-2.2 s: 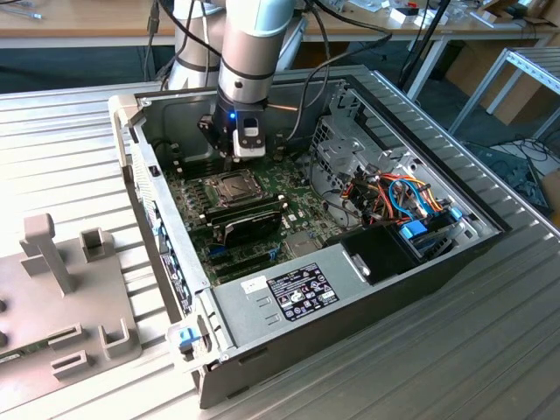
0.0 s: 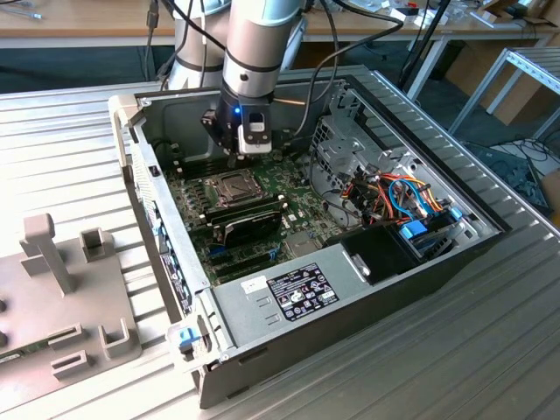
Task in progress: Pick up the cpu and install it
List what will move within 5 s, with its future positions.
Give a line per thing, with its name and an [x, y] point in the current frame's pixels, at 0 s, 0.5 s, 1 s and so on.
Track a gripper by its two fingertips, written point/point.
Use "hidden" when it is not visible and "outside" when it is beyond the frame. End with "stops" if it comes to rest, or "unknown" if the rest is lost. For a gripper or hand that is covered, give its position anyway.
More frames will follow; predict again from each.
gripper: [233, 163]/[232, 163] [234, 161]/[233, 161] [236, 164]/[235, 164] [237, 166]/[237, 166] [239, 169]/[238, 169] stops

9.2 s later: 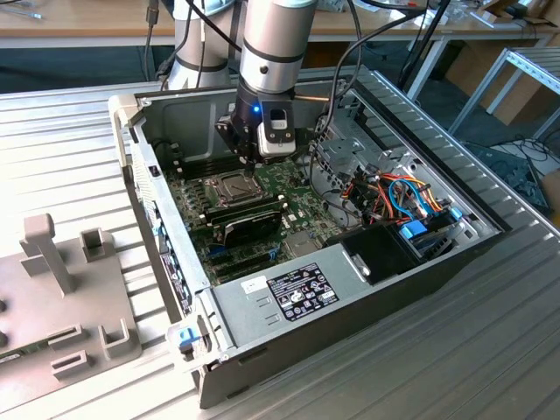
gripper: [249, 173]/[249, 173] [249, 174]/[249, 174] [249, 175]/[249, 175] [249, 175]/[249, 175] [249, 175]/[249, 175] [248, 175]/[247, 175] [246, 177]/[246, 177] [246, 181]/[246, 181] stops

